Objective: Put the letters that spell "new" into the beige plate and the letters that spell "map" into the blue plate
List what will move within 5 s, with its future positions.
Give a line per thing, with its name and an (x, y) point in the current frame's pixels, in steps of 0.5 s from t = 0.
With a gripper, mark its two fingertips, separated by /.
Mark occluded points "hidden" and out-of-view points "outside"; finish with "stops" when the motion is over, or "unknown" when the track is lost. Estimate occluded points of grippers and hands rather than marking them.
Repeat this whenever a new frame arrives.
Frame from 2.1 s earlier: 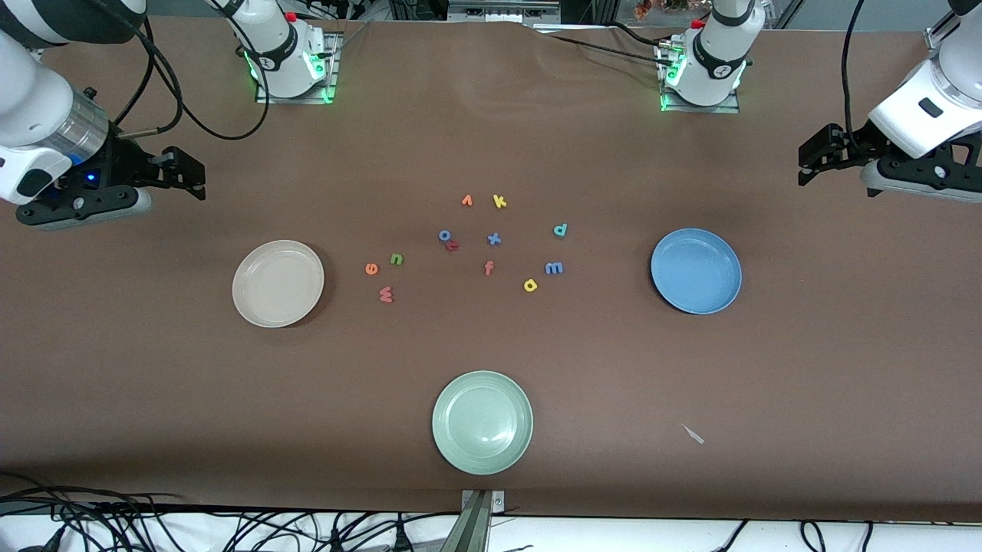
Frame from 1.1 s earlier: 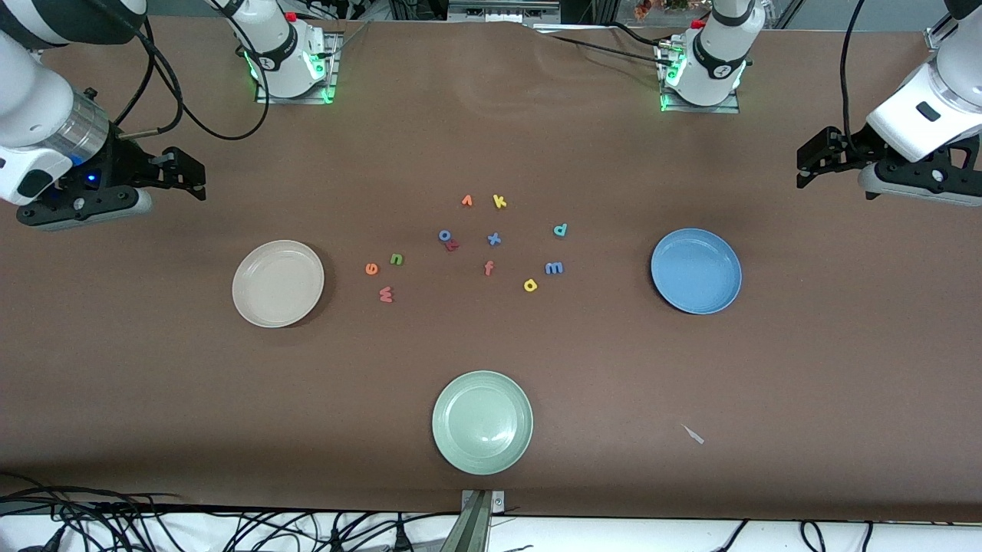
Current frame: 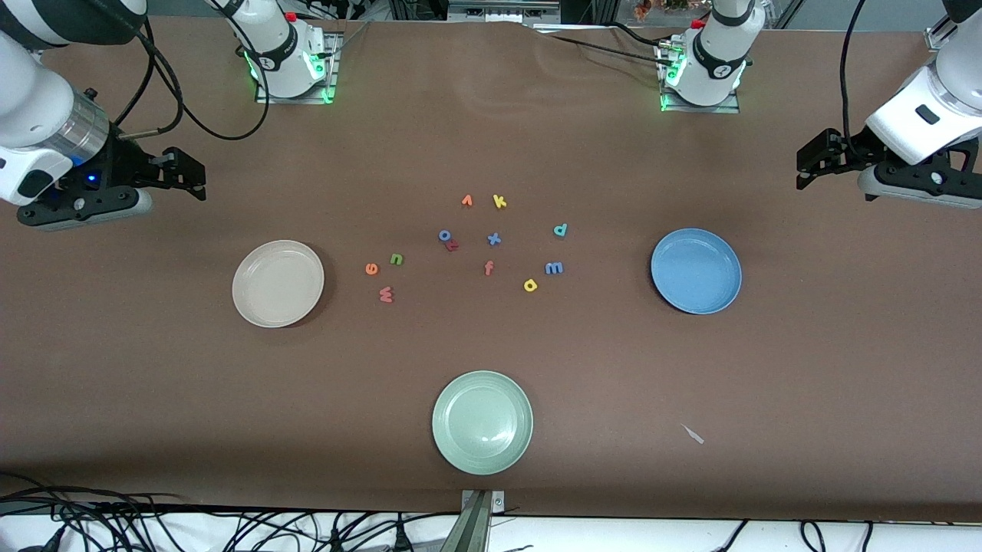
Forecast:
robot's right gripper: (141, 208)/(201, 196) (141, 208)/(201, 196) (142, 208)/(202, 196) (142, 208)/(202, 196) (144, 208)/(204, 196) (144, 208)/(204, 196) (144, 208)/(204, 196) (145, 208)/(204, 197) (151, 210)/(210, 197) (172, 218)/(228, 204) (191, 226)/(247, 210)

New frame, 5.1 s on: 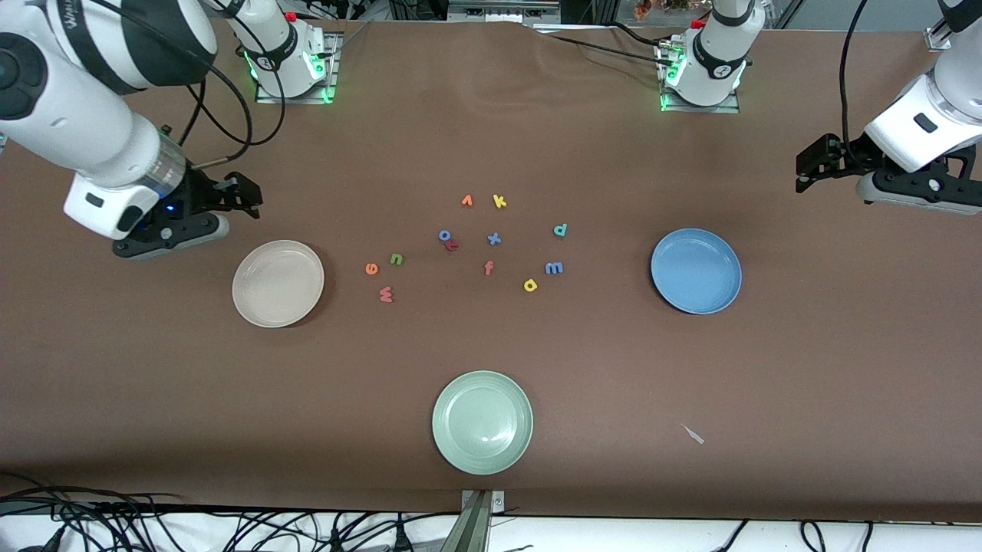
robot's left gripper: (799, 186)/(862, 197) (799, 187)/(862, 197) (776, 186)/(836, 199) (672, 208)/(719, 229) (576, 230)/(614, 257) (530, 232)/(555, 266) (540, 241)/(551, 277) (546, 240)/(552, 276) (548, 254)/(552, 278) (550, 261)/(552, 271) (599, 251)/(602, 262)
robot's right gripper: (199, 230)/(254, 214) (249, 245)/(301, 232) (305, 250)/(351, 242) (332, 256)/(374, 253) (340, 259)/(380, 259) (346, 269)/(385, 269) (349, 272)/(386, 274) (354, 272)/(385, 273) (359, 271)/(382, 272) (364, 272)/(375, 272) (311, 270)/(324, 269)

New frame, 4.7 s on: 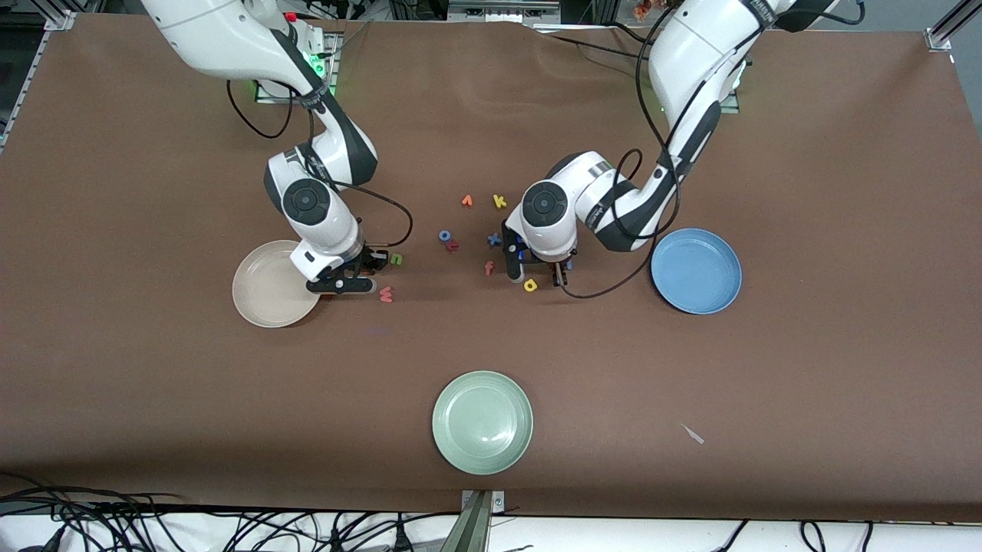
robot's left gripper: (559, 260)/(560, 271) (624, 252)/(628, 264) (680, 260)/(685, 272) (678, 255)/(689, 280) (609, 229)/(639, 258) (545, 214)/(581, 229) (546, 222)/(579, 234) (553, 226)/(570, 232) (574, 228)/(585, 233) (653, 249)/(664, 255) (701, 256)/(712, 262)
robot's right gripper: (358, 270)/(370, 270) (290, 273)/(304, 270) (283, 269)/(314, 263) (374, 251)/(407, 251) (383, 253)/(414, 254) (387, 255)/(415, 255) (391, 257)/(409, 257) (393, 258)/(404, 258) (327, 263)/(338, 262) (267, 264)/(283, 261) (291, 262)/(319, 257)

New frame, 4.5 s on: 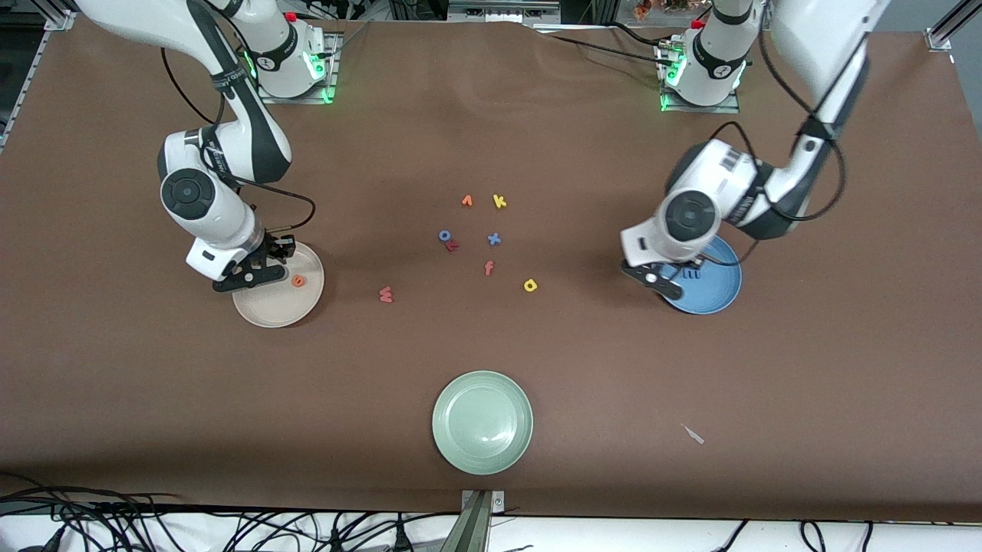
pink letter w: (385, 294) hidden hidden hidden hidden hidden hidden hidden hidden (255, 278) (255, 278)
robot's left gripper: (656, 250)/(667, 256) (701, 256)/(712, 262) (690, 253)/(711, 265) (667, 248)/(703, 268) (607, 250)/(646, 261) (565, 264)/(606, 262) (524, 264)/(564, 272) (519, 262)/(553, 282) (517, 272)/(548, 294) (521, 277)/(541, 293) (529, 283)/(537, 290)
robot's right gripper: (266, 264)/(283, 260) (293, 262)/(322, 257) (356, 276)/(385, 272) (372, 290)/(399, 286) (379, 294)/(404, 289) (383, 296)/(395, 294) (360, 300)/(371, 297) (244, 281)/(256, 276) (238, 276)/(262, 268) (204, 264)/(252, 252) (164, 234)/(219, 223)

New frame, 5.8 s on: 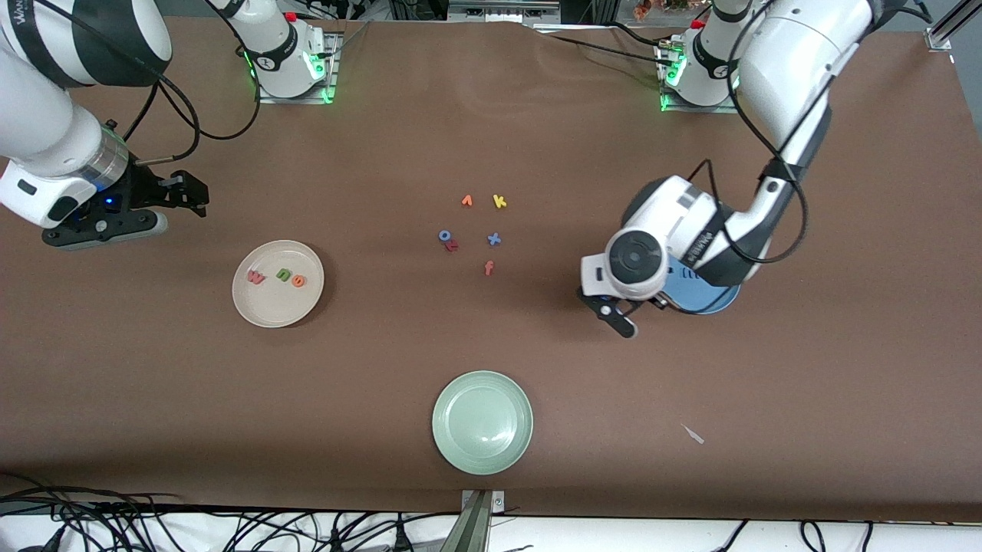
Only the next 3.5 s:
robot's left gripper: (635, 281)/(645, 289) (664, 268)/(673, 277) (658, 262)/(688, 288) (647, 268)/(689, 296) (734, 264)/(792, 281) (773, 216)/(833, 217) (780, 192)/(839, 192) (772, 190)/(831, 191)

